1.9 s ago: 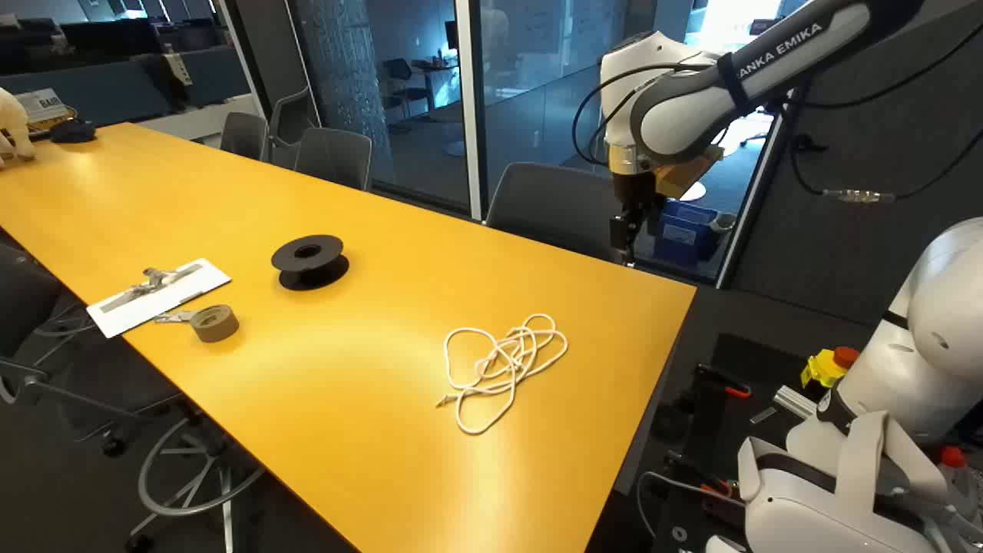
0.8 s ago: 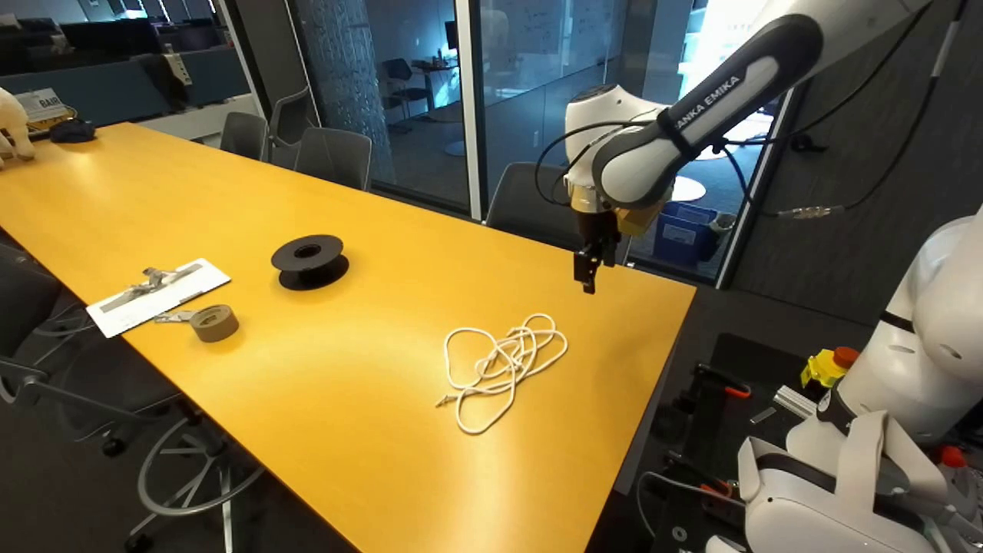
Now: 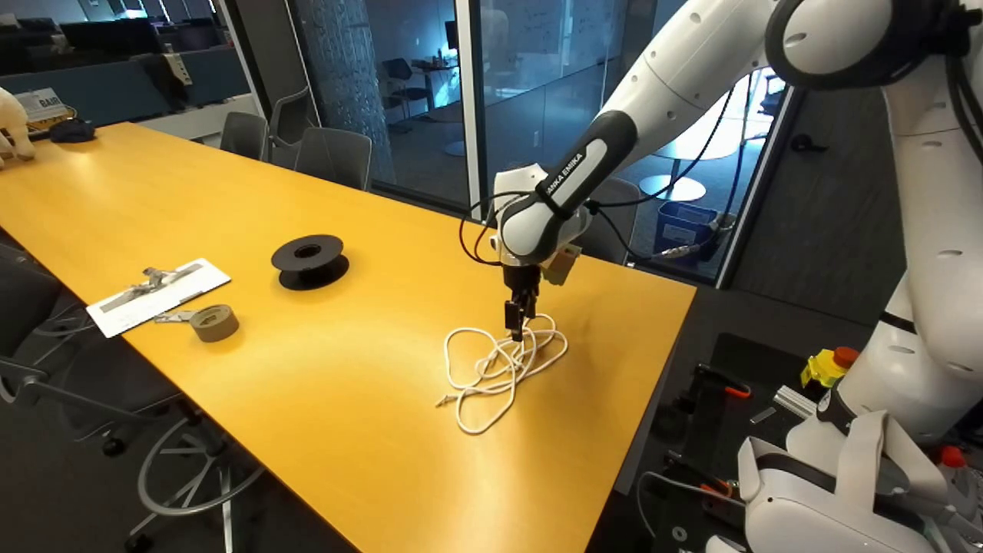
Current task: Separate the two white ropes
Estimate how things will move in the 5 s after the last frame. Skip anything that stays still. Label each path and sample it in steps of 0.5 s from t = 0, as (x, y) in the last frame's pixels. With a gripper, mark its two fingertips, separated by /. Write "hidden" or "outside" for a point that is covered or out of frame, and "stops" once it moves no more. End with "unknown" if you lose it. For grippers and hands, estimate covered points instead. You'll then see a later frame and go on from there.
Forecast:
gripper: (531, 318)/(519, 340) (511, 331)/(499, 353) (506, 343)/(493, 366) (507, 347)/(492, 370) (507, 351)/(492, 375) (512, 349)/(496, 373) (515, 347)/(499, 371) (515, 347)/(498, 371) (514, 348)/(498, 371) (509, 355)/(501, 366) (505, 359)/(504, 361)

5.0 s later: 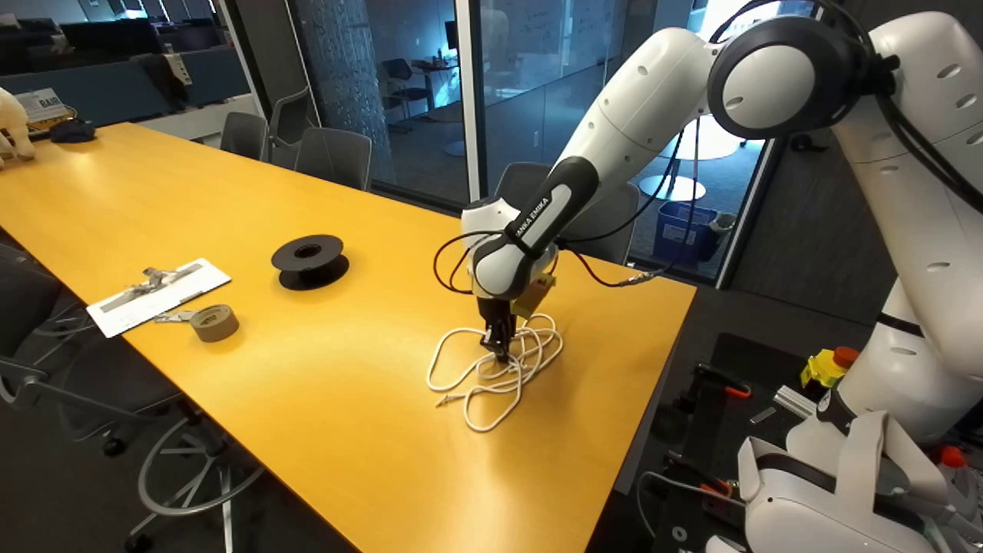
white rope: (502, 376) (502, 371) (502, 366) (505, 339) (519, 307) (535, 306) (552, 311) (570, 318) (577, 322) (580, 324) (582, 329)
white rope: (493, 355) (492, 354) (491, 353) (491, 351) (485, 338) stops
gripper: (505, 359)/(504, 361) (505, 353)/(504, 355) (498, 319)/(497, 321) (506, 264)/(505, 265) (536, 229)/(534, 230) (565, 233)/(564, 234) (609, 250)/(608, 251) (630, 262)/(629, 263) (640, 279)/(639, 280) (648, 288)/(647, 288) (649, 284)/(637, 291)

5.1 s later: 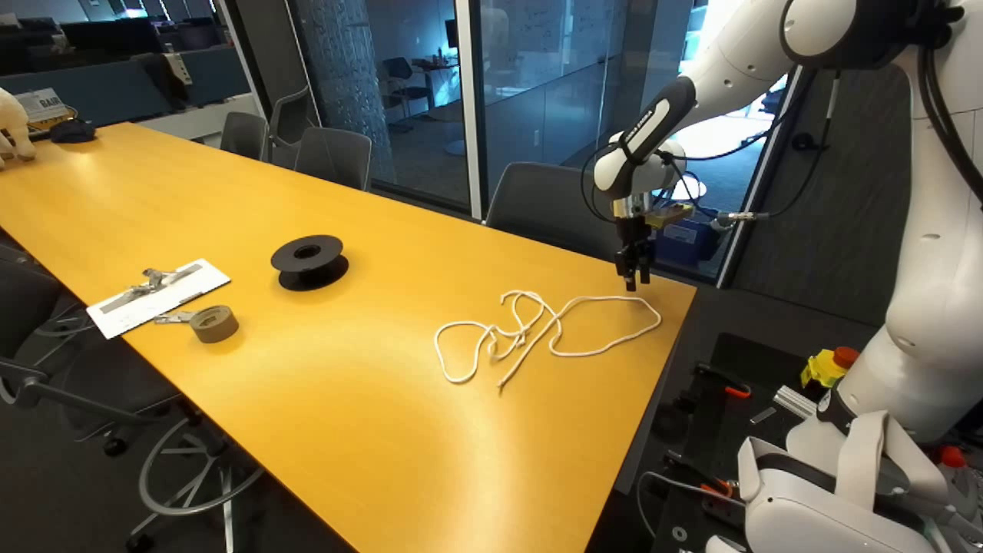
gripper: (645, 283)/(633, 291) (603, 286)/(589, 302) (567, 310)/(560, 334) (531, 313)/(533, 340) (531, 321)/(536, 347) (539, 322)/(547, 346) (538, 324)/(549, 348) (533, 324)/(543, 347) stops

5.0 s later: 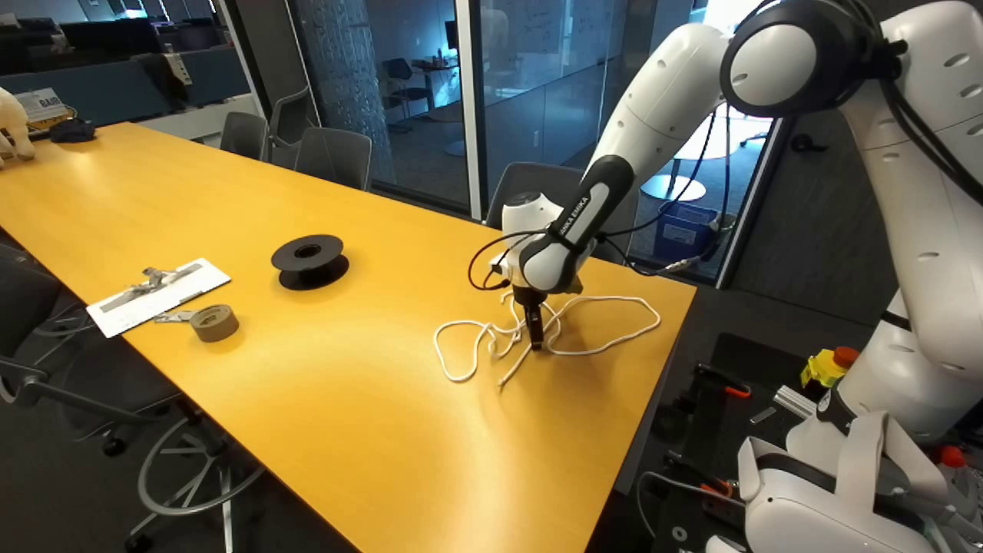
white rope: (581, 330) (581, 330) (581, 330) (581, 330) (581, 330) (581, 330) (579, 329) (579, 327) (578, 325) (577, 322) (571, 309)
gripper: (531, 324)/(537, 348) (531, 324)/(537, 349) (531, 324)/(537, 349) (532, 324)/(538, 349) (532, 323)/(539, 348) (532, 326)/(538, 347) (533, 333)/(534, 339) (534, 336)/(534, 337) (536, 328)/(536, 329) (531, 297)/(531, 298) (520, 256)/(520, 257)

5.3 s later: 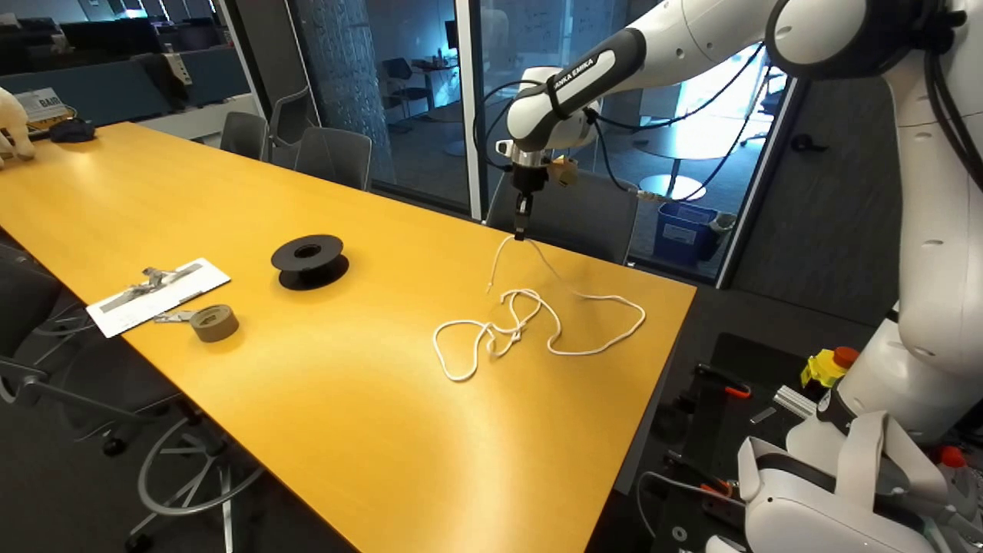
gripper: (520, 240)/(520, 240) (520, 248)/(519, 248) (509, 248)/(509, 248) (510, 249)/(509, 249) (515, 254)/(506, 260) (511, 266)/(498, 275) (514, 281)/(502, 293) (514, 283)/(502, 300) (524, 282)/(511, 301) (540, 290)/(527, 309) (538, 292)/(526, 311)

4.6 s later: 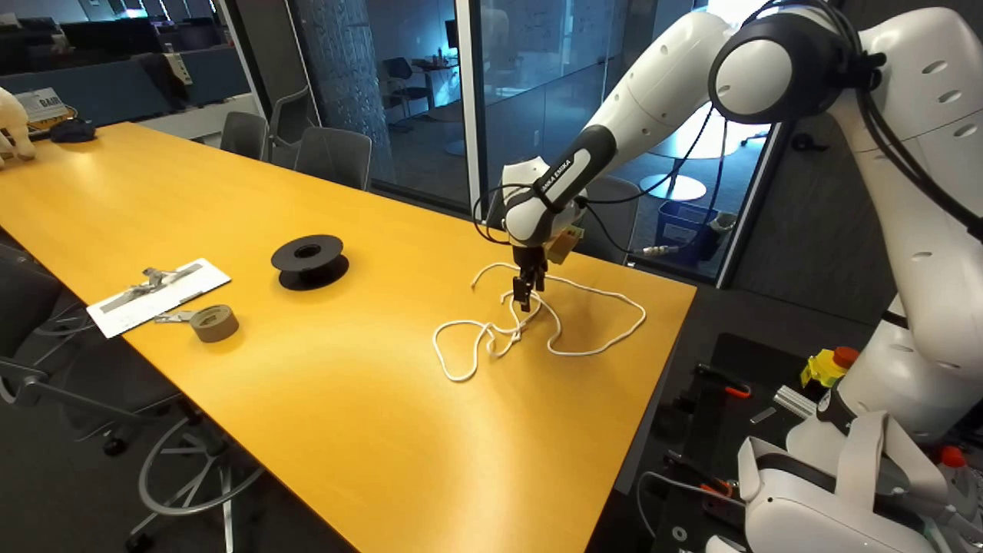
gripper: (540, 291)/(527, 311) (538, 292)/(526, 311) (537, 292)/(524, 312) (534, 294)/(521, 312) (533, 294)/(520, 312) (531, 295)/(517, 312) (531, 295)/(517, 312) (527, 298)/(520, 307) (523, 302)/(523, 303) (520, 298)/(520, 298) (521, 283)/(521, 284)

